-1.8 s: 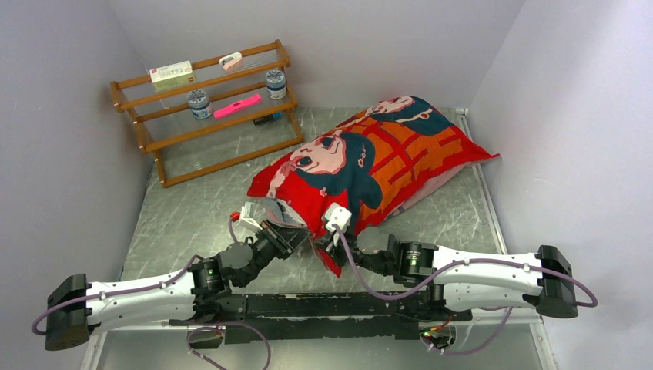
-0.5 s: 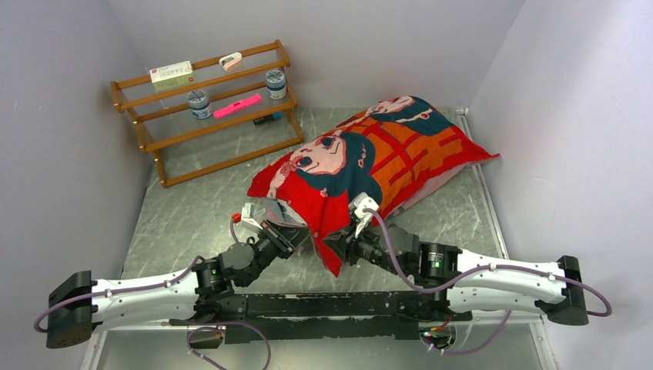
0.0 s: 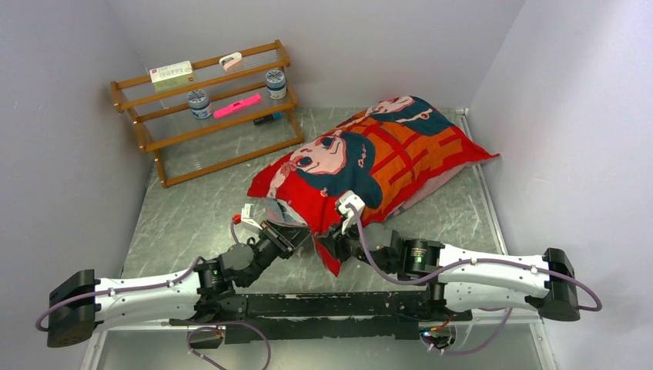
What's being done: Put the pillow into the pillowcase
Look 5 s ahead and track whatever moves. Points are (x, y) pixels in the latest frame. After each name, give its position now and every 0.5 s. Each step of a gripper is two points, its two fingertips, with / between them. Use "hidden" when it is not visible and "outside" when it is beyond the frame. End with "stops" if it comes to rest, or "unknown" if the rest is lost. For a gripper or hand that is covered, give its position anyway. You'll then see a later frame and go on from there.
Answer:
robot's right gripper: (318, 237)/(322, 233) (312, 240)/(330, 221) (306, 246)/(320, 227) (307, 239)/(313, 231) (309, 237)/(309, 237) (317, 217)/(327, 209) (317, 222)/(325, 215) (320, 225)/(320, 225) (317, 229)/(317, 229) stops

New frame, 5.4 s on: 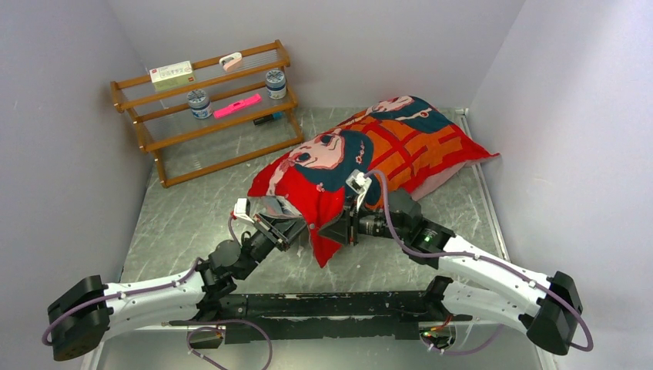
robot's left gripper: (310, 217)/(310, 217) (310, 217)/(310, 217) (311, 217)/(311, 217) (310, 217)/(310, 217) (310, 216)/(310, 216) (310, 216)/(310, 216) (310, 215)/(310, 215) (312, 208)/(312, 208) (307, 202)/(307, 202) stops
robot's right gripper: (318, 231)/(320, 228) (313, 224)/(317, 219) (311, 223)/(316, 219) (313, 223)/(315, 221) (316, 220)/(319, 217) (315, 219)/(318, 217) (324, 216)/(329, 211) (318, 218)/(335, 206) (300, 232)/(327, 211) (317, 216)/(317, 216) (332, 210)/(332, 210)

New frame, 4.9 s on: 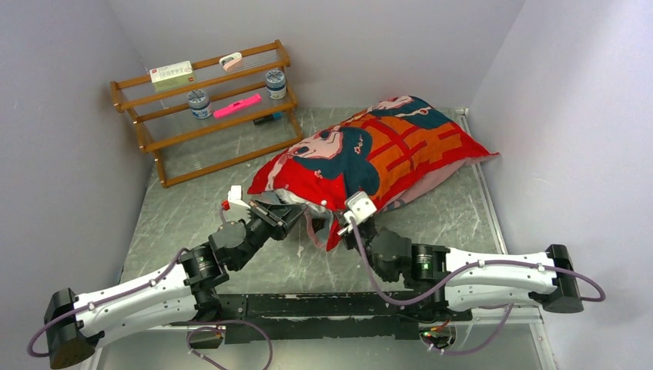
robot's left gripper: (305, 203)/(305, 203) (312, 203)/(312, 203) (315, 202)/(315, 202) (319, 203)/(319, 203) (319, 203)/(319, 203) (318, 203)/(318, 203) (315, 202)/(315, 202) stops
robot's right gripper: (334, 210)/(334, 210) (317, 225)/(317, 224) (315, 233)/(325, 223) (319, 206)/(330, 198) (321, 193)/(330, 189) (323, 199)/(323, 199) (323, 206)/(323, 206) (320, 211)/(322, 211) stops

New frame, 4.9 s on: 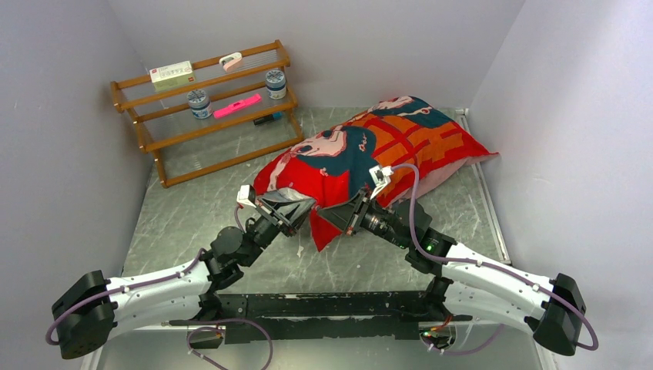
robot's right gripper: (318, 211)/(318, 211) (316, 211)/(316, 211) (313, 212)/(313, 212) (314, 213)/(314, 213) (311, 213)/(311, 213) (310, 214)/(310, 214) (309, 209)/(309, 209) (308, 200)/(308, 200) (304, 198)/(304, 198) (301, 196)/(301, 196) (298, 195)/(298, 195)

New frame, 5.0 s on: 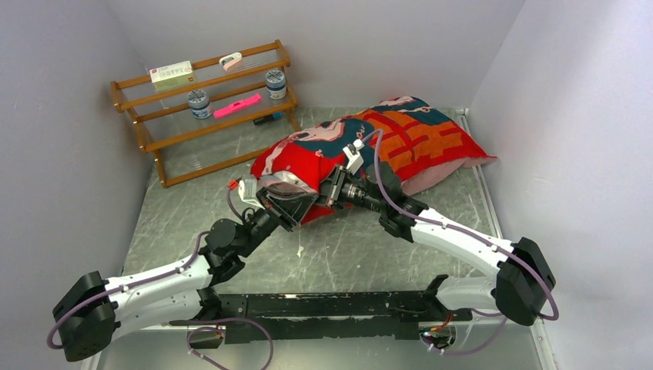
robot's left gripper: (319, 197)/(319, 197) (320, 199)/(320, 199) (330, 190)/(330, 190) (330, 206)/(330, 206) (328, 202)/(328, 202) (327, 202)/(327, 202) (326, 200)/(326, 200) (323, 201)/(323, 201) (322, 201)/(322, 201) (321, 200)/(321, 200) (315, 198)/(315, 198)
robot's right gripper: (298, 195)/(298, 195) (297, 195)/(297, 195) (319, 197)/(319, 197) (334, 208)/(337, 208) (334, 199)/(341, 196) (325, 209)/(331, 205) (324, 208)/(325, 207) (330, 210)/(330, 210) (328, 211)/(328, 211) (325, 209)/(325, 209) (329, 209)/(335, 207)

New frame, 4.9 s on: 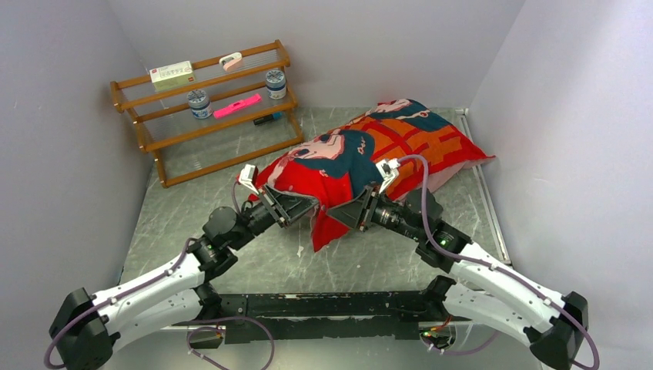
red cartoon pillowcase: (364, 166) (365, 165) (365, 165) (366, 167) (370, 177) (370, 176) (369, 176) (369, 177) (368, 181) (366, 183) (362, 181)
white pillow: (364, 165) (365, 165) (365, 165) (366, 167) (366, 178) stops
robot's left gripper: (317, 199)/(317, 199) (312, 190)/(312, 190) (313, 187)/(313, 187) (311, 189)/(311, 187) (300, 176)/(315, 188) (320, 187)/(325, 214) (333, 184)/(336, 209) (337, 196)/(337, 196) (337, 200)/(337, 200) (330, 203)/(330, 203) (343, 214)/(343, 215)
robot's right gripper: (328, 210)/(332, 208) (318, 212)/(337, 203) (293, 221)/(323, 207) (332, 207)/(332, 207) (349, 199)/(349, 199) (351, 195)/(351, 195) (349, 195)/(349, 195) (348, 197)/(352, 194) (360, 188)/(388, 190) (394, 186)/(411, 196) (395, 151)/(395, 151)

